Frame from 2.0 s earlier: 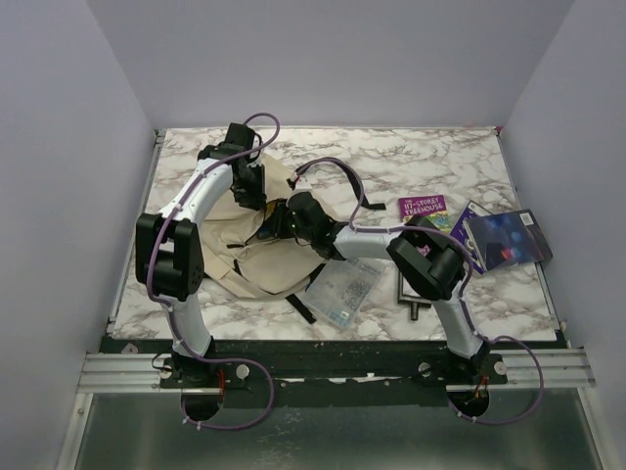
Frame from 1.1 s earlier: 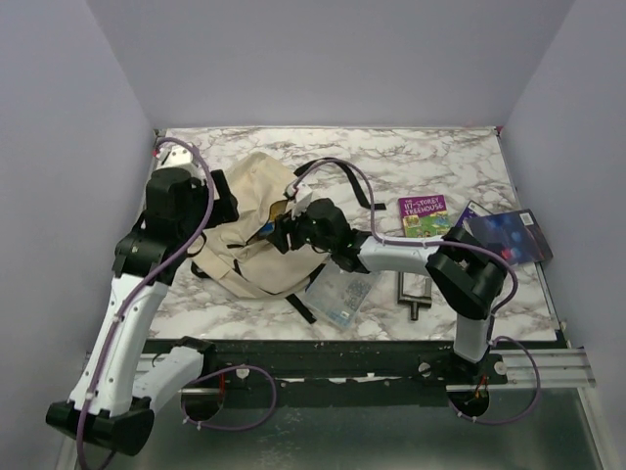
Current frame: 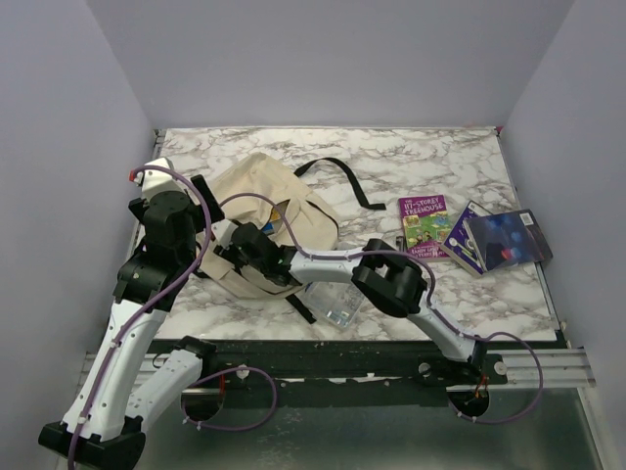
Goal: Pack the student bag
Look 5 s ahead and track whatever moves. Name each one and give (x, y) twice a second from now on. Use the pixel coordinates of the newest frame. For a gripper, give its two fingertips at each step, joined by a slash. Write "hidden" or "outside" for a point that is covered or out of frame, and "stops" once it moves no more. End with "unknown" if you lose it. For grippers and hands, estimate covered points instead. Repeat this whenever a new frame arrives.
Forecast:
robot's left gripper: (169, 210)/(208, 195) (169, 210)/(207, 194) (178, 219)/(212, 202) (214, 251)/(240, 235) (184, 224)/(216, 208) (177, 233)/(210, 216) (179, 233)/(212, 216) (188, 232)/(220, 217) (222, 260)/(244, 244) (233, 273)/(251, 253) (238, 265)/(251, 251)
robot's right gripper: (231, 247)/(239, 234) (238, 237)/(238, 237) (240, 227)/(240, 227) (244, 230)/(246, 229) (231, 225)/(239, 217) (234, 245)/(244, 233) (240, 233)/(240, 233) (245, 229)/(245, 229) (248, 225)/(248, 225) (253, 224)/(253, 224) (251, 219)/(251, 219)

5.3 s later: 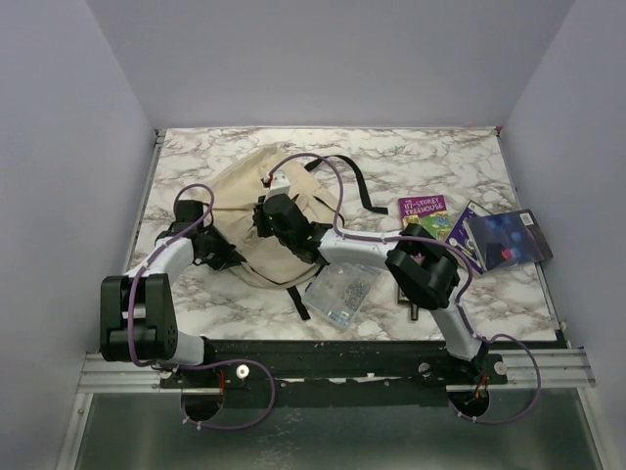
beige backpack: (271, 217) (264, 224) stops
robot's left gripper: (242, 259)/(242, 259) (229, 264)/(229, 263) (232, 267)/(233, 267) (235, 267)/(235, 267) (236, 267)/(236, 266) (237, 266)/(237, 266) (236, 263)/(236, 263) (233, 269)/(240, 258) (236, 238)/(256, 223) (249, 219)/(270, 211) (250, 231)/(262, 228)
robot's right gripper: (256, 215)/(256, 215) (286, 190)/(286, 190) (267, 203)/(276, 201) (254, 219)/(264, 218) (251, 225)/(256, 225) (246, 228)/(246, 228) (265, 204)/(265, 204) (277, 187)/(277, 187) (266, 227)/(271, 227) (268, 234)/(272, 234) (269, 235)/(273, 235)

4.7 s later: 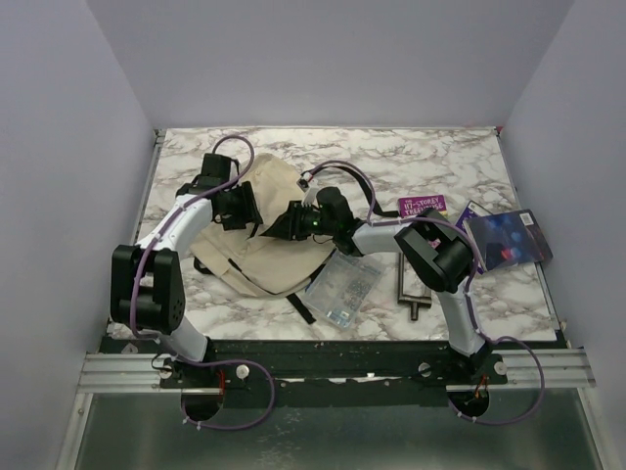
robot's left gripper: (247, 225)/(262, 221) (254, 229)/(260, 228) (258, 228)/(258, 228) (262, 227)/(262, 227) (270, 224)/(270, 224) (266, 224)/(266, 224) (266, 223)/(266, 223) (267, 223)/(267, 223) (260, 221)/(270, 218) (227, 248)/(252, 237) (240, 254)/(257, 243)
robot's right gripper: (268, 235)/(272, 234) (269, 237)/(273, 236) (256, 260)/(263, 257) (254, 271)/(254, 271) (259, 274)/(261, 273) (270, 249)/(277, 247) (264, 233)/(272, 226) (257, 233)/(264, 224) (255, 229)/(256, 228) (254, 224)/(254, 224) (258, 223)/(258, 223)

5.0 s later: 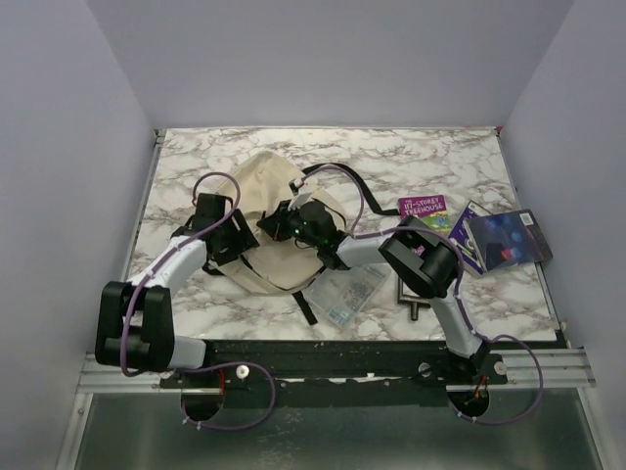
robot's left gripper: (238, 255)/(258, 243) (241, 244)/(241, 244) (238, 244)/(239, 243) (235, 252)/(236, 252) (237, 252)/(237, 252) (239, 252)/(239, 252) (238, 252)/(239, 251) (235, 255)/(235, 255) (236, 256)/(238, 254) (241, 232)/(262, 221) (258, 236)/(264, 231)
robot's right gripper: (258, 223)/(258, 223) (266, 207)/(266, 207) (293, 184)/(293, 184) (305, 177)/(308, 176) (269, 194)/(276, 189) (263, 213)/(270, 208) (260, 210)/(260, 210) (295, 176)/(295, 176) (282, 188)/(289, 185) (273, 218)/(286, 218) (272, 217)/(281, 216)

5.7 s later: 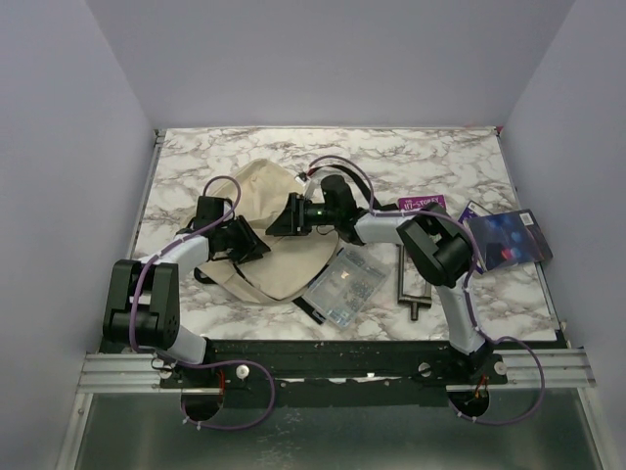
robot's left gripper: (262, 253)/(269, 248) (260, 251)/(274, 243) (257, 244)/(273, 234) (253, 249)/(269, 240) (252, 250)/(268, 242) (252, 249)/(268, 241) (251, 250)/(266, 242) (247, 248)/(261, 241) stops
robot's right gripper: (267, 232)/(274, 234) (276, 217)/(288, 216) (285, 229)/(298, 225) (273, 217)/(285, 212) (274, 226)/(284, 221) (271, 235)/(278, 230) (273, 240)/(273, 240) (268, 234)/(268, 234) (268, 229)/(268, 229) (268, 225)/(268, 225) (262, 212)/(262, 212)

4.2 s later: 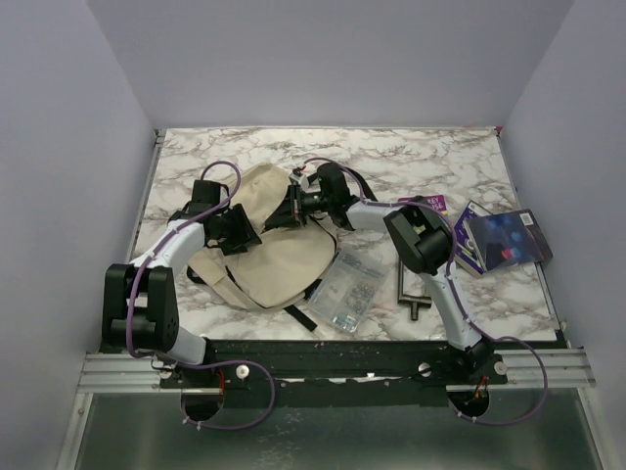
beige backpack: (263, 239) (263, 239) (261, 223) (276, 207) (277, 205) (277, 202) (283, 193) (287, 191) (290, 197) (298, 197) (306, 195)
robot's left gripper: (247, 248)/(260, 241) (248, 248)/(260, 242) (246, 254)/(254, 250) (242, 253)/(246, 251) (229, 227)/(253, 215) (236, 222)/(254, 213) (223, 238)/(244, 230) (238, 227)/(263, 209) (254, 260)/(270, 241) (240, 248)/(240, 248) (227, 252)/(227, 252)
robot's right gripper: (267, 224)/(267, 225) (269, 225)/(269, 225) (263, 199)/(263, 199) (299, 167)/(299, 167) (288, 173)/(288, 173) (294, 169)/(294, 169) (316, 163)/(316, 163) (295, 176)/(295, 176) (293, 179)/(293, 179) (313, 173)/(313, 173) (345, 176)/(345, 176)

